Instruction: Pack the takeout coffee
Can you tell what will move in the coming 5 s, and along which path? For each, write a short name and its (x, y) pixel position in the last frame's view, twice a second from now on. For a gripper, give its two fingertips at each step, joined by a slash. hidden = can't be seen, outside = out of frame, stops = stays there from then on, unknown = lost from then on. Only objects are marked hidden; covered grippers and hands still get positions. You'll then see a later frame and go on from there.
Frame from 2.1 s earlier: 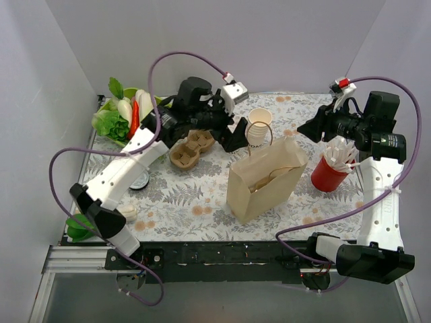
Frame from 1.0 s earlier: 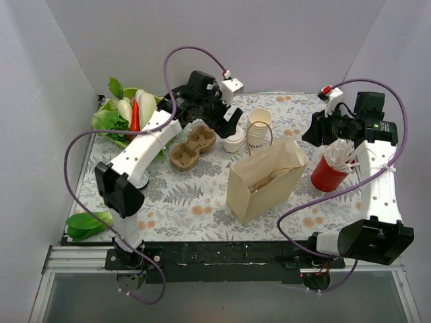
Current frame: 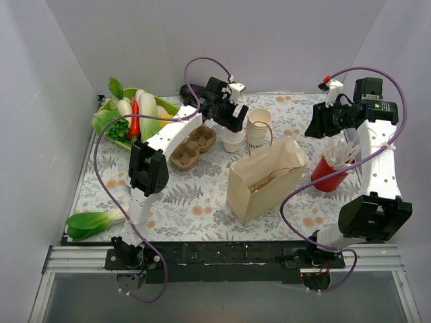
white lidded coffee cup: (233, 140) (233, 140) (233, 141) (233, 142) (223, 152) (207, 168) (191, 184) (190, 186) stops
robot's left gripper: (224, 119)/(242, 129) (228, 123)/(244, 133) (229, 125)/(245, 135) (228, 127)/(243, 137) (221, 136)/(234, 148) (201, 149)/(213, 166) (190, 165)/(198, 185) (188, 169)/(196, 192) (181, 154)/(198, 171) (177, 169)/(196, 182) (180, 172)/(199, 185)
robot's right gripper: (306, 134)/(313, 131) (306, 135)/(313, 132) (305, 136)/(312, 133) (304, 136)/(311, 133) (304, 136)/(311, 134) (302, 136)/(309, 134) (300, 135)/(307, 133) (299, 138)/(306, 136) stops

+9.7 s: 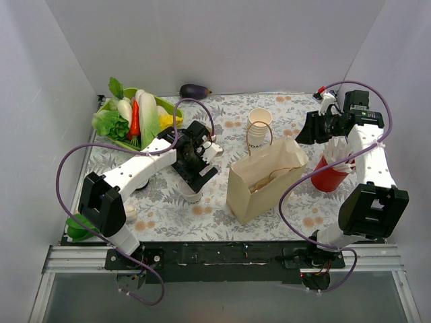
white lidded coffee cup: (191, 188) (191, 188) (188, 186) (185, 176) (182, 156) (179, 136) (180, 123) (180, 113) (177, 108) (175, 106) (192, 131)
brown paper bag: (265, 180) (265, 180) (265, 180) (265, 181) (252, 188) (237, 195) (237, 195) (236, 195) (233, 196) (230, 196) (229, 176)
robot's left gripper: (184, 177)/(198, 192) (186, 177)/(198, 192) (185, 177)/(196, 191) (175, 165)/(189, 177) (173, 139)/(189, 152) (154, 105)/(174, 117) (163, 94)/(179, 118) (155, 108)/(174, 124) (147, 98)/(168, 115) (155, 98)/(174, 116) (172, 123)/(183, 144)
robot's right gripper: (296, 141)/(302, 139) (296, 141)/(302, 139) (297, 141)/(304, 139) (294, 158)/(299, 156) (273, 184)/(276, 181) (263, 187)/(266, 184) (270, 150)/(275, 144) (257, 159)/(258, 146) (241, 165)/(239, 155) (241, 161)/(241, 161) (249, 151)/(249, 151)

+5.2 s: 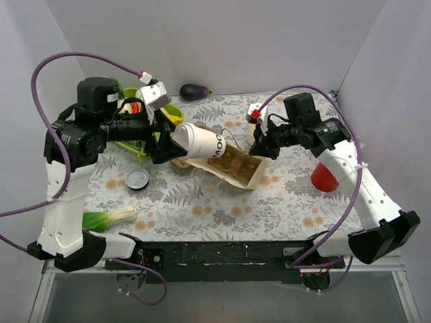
white lidded coffee cup: (199, 143) (204, 146) (209, 149) (212, 151) hidden hidden hidden hidden hidden hidden hidden
brown paper bag: (228, 166) (228, 166) (227, 167) (228, 169) (231, 174) (231, 179) (228, 183) (227, 184) (227, 183) (224, 182) (224, 181)
robot's left gripper: (179, 130)/(188, 150) (177, 125)/(186, 149) (195, 136)/(199, 162) (207, 142)/(207, 167) (218, 155)/(216, 179) (218, 165)/(213, 188) (218, 171)/(210, 193) (221, 168)/(214, 189) (222, 165)/(217, 186) (219, 164)/(212, 185) (220, 162)/(213, 183)
robot's right gripper: (249, 152)/(249, 152) (249, 150)/(249, 150) (248, 149)/(248, 149) (249, 150)/(249, 150) (252, 153)/(252, 153) (248, 163)/(248, 163) (247, 161)/(247, 161) (244, 164)/(244, 164) (245, 169)/(245, 169) (244, 172)/(244, 172) (243, 166)/(243, 166)

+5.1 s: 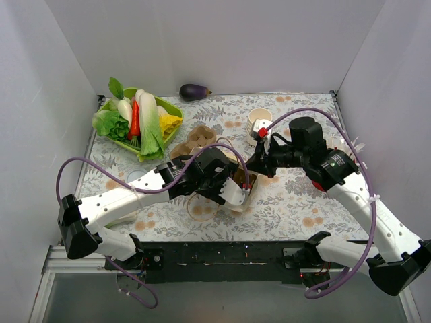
brown paper bag: (224, 181) (226, 180) (227, 181) (231, 179) (235, 178) (236, 178) (238, 176) (241, 174) (245, 171) (246, 169) (249, 166)
robot's left gripper: (220, 162)/(213, 183) (222, 165)/(214, 185) (223, 168)/(215, 188) (225, 162)/(217, 182) (222, 160)/(214, 180) (228, 164)/(220, 183) (231, 160)/(223, 179) (230, 158)/(225, 177) (233, 155)/(229, 174) (231, 153)/(228, 173) (232, 151)/(230, 171)
robot's right gripper: (243, 165)/(243, 165) (245, 160)/(245, 160) (244, 160)/(244, 160) (244, 162)/(244, 162) (247, 166)/(247, 166) (250, 167)/(250, 167) (253, 164)/(253, 164) (270, 146)/(279, 135) (277, 162)/(284, 149) (284, 190)/(285, 179) (279, 200)/(278, 185)

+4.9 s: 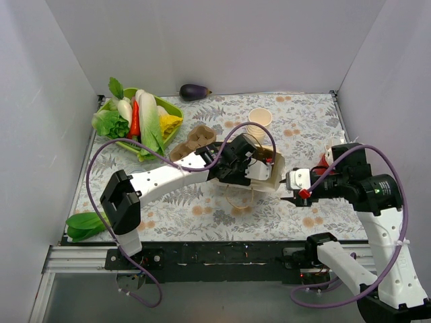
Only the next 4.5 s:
robot's left gripper: (232, 151)/(230, 171) (232, 149)/(232, 169) (230, 147)/(230, 167) (229, 148)/(229, 168) (228, 148)/(229, 168) (228, 148)/(229, 169) (228, 148)/(229, 168) (227, 149)/(228, 169) (225, 150)/(225, 170) (221, 160)/(220, 180)
robot's right gripper: (280, 198)/(279, 183) (275, 197)/(274, 183) (261, 193)/(260, 183) (256, 189)/(255, 183) (255, 183)/(255, 182) (256, 183)/(256, 183) (257, 187)/(257, 177) (257, 182)/(257, 181) (256, 189)/(256, 189) (251, 197)/(251, 197)

